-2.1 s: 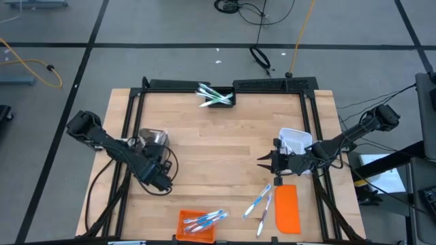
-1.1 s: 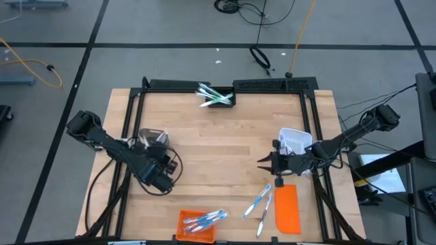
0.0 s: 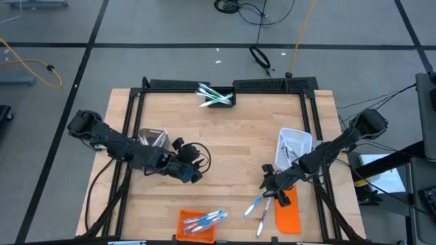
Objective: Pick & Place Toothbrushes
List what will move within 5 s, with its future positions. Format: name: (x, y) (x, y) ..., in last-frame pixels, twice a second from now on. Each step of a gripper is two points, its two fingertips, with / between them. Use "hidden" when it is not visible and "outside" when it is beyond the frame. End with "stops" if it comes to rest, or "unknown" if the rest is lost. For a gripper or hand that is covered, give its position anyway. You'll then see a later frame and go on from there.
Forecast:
blue and white toothbrush: (257, 201) (256, 201) (253, 196) (248, 173) (246, 157) (245, 146) (245, 142) (244, 142) (243, 142) (241, 144) (238, 145)
robot's left gripper: (200, 152)/(204, 159) (200, 152)/(204, 160) (201, 153)/(205, 160) (207, 153)/(211, 161) (220, 145)/(223, 154) (230, 140)/(232, 150) (232, 131)/(233, 141) (233, 132)/(233, 142) (233, 134)/(233, 144) (233, 139)/(233, 140) (233, 140)/(233, 141)
robot's right gripper: (264, 198)/(260, 190) (263, 198)/(260, 191) (261, 194)/(261, 194) (255, 174)/(255, 174) (252, 158)/(252, 158) (250, 146)/(250, 146) (250, 144)/(250, 144) (250, 144)/(250, 144) (248, 145)/(248, 145) stops

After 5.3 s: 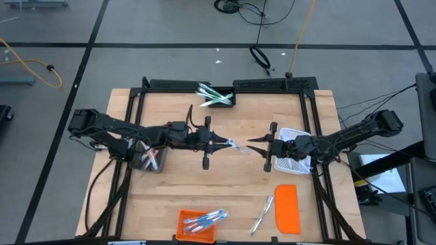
blue and white toothbrush: (237, 146) (221, 169) (205, 192) (197, 204) (196, 208) (194, 212) (194, 214) (195, 215) (202, 211) (203, 200) (202, 198)
robot's left gripper: (232, 144)/(232, 144) (217, 162)/(217, 162) (205, 188)/(204, 189) (198, 198)/(198, 199) (197, 208)/(197, 209) (198, 208)/(198, 209) (199, 206)/(199, 211) (200, 205)/(198, 213) (202, 210)/(198, 220) (200, 198)/(199, 208) (198, 190)/(199, 200)

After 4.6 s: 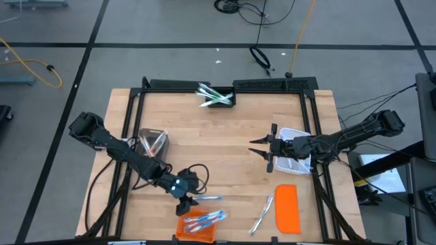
blue and white toothbrush: (203, 198) (202, 198) (202, 197) (202, 195) (203, 195) (206, 203) (206, 216) (206, 220) (207, 220) (206, 228) (205, 228)
robot's left gripper: (198, 195)/(198, 205) (197, 190)/(198, 200) (196, 192)/(197, 202) (196, 194)/(196, 195) (196, 194)/(196, 194) (197, 203)/(197, 203) (200, 221)/(200, 221) (199, 224)/(199, 225) (201, 219)/(201, 223) (204, 214)/(202, 222) (210, 203)/(209, 211)
robot's right gripper: (249, 148)/(249, 142) (249, 148)/(250, 143) (249, 148)/(250, 143) (249, 148)/(250, 143) (249, 149)/(250, 143) (249, 149)/(250, 143) (249, 149)/(250, 143) (249, 149)/(250, 143) (249, 149)/(250, 143) (250, 159)/(250, 153) (264, 190)/(262, 185)

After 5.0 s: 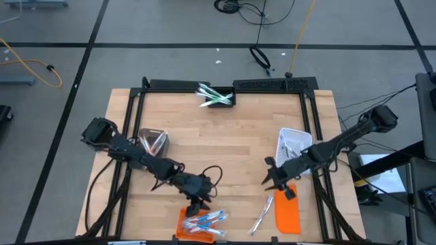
grey and white toothbrush: (262, 215) (262, 215) (261, 215) (255, 208) (258, 202) (251, 189) (245, 175) (242, 164) (242, 158) (242, 155) (242, 143)
robot's left gripper: (210, 203)/(209, 211) (216, 196)/(215, 203) (220, 192)/(219, 199) (221, 192)/(219, 199) (222, 191)/(220, 198) (225, 186)/(223, 194) (232, 175)/(231, 183) (238, 160)/(238, 169) (241, 155)/(241, 161) (241, 156)/(241, 157) (241, 145)/(241, 145)
robot's right gripper: (264, 190)/(262, 185) (270, 206)/(267, 201) (269, 209)/(266, 205) (266, 204)/(265, 204) (264, 201)/(264, 200) (260, 187)/(259, 187) (254, 175)/(254, 175) (250, 165)/(250, 164) (248, 159)/(248, 158) (248, 158)/(248, 156) (251, 153)/(253, 147)

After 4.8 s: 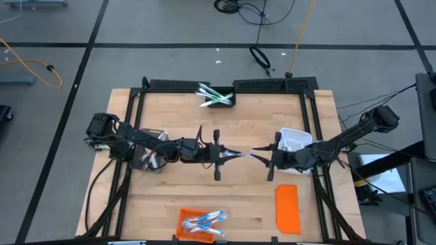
grey and white toothbrush: (243, 154) (240, 127) (245, 127) (245, 134) (246, 141) (250, 141) (260, 133) (270, 129) (276, 134) (283, 141) (290, 147)
robot's left gripper: (241, 155)/(241, 155) (241, 127)/(241, 128) (238, 125)/(238, 126) (238, 141)/(237, 141) (240, 142)/(240, 143) (240, 141)/(240, 143) (239, 122)/(239, 127) (240, 121)/(239, 125) (239, 125)/(239, 129) stops
robot's right gripper: (250, 153)/(251, 149) (251, 153)/(253, 146) (251, 153)/(253, 146) (251, 151)/(253, 144) (251, 150)/(253, 144) (252, 146)/(252, 146) (264, 138)/(265, 137) (279, 136)/(279, 136) (284, 144)/(285, 144) (293, 146)/(293, 145) (313, 157)/(313, 157)

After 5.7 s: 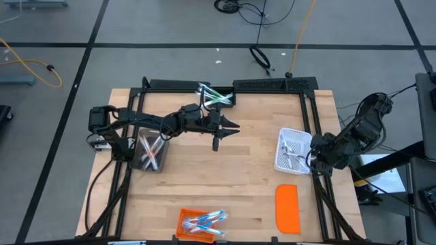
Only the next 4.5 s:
robot's left gripper: (239, 127)/(239, 131) (239, 127)/(239, 132) (239, 127)/(239, 132) (239, 132)/(238, 136) (232, 126)/(233, 130) (197, 117)/(199, 120) (183, 133)/(184, 136) stops
robot's right gripper: (315, 162)/(315, 161) (311, 161)/(312, 157) (304, 164)/(306, 157) (287, 158)/(289, 150) (260, 142)/(262, 137) (260, 120)/(261, 116) (265, 128)/(266, 124) (264, 133)/(265, 129) (265, 134)/(265, 130) (278, 140)/(277, 136)

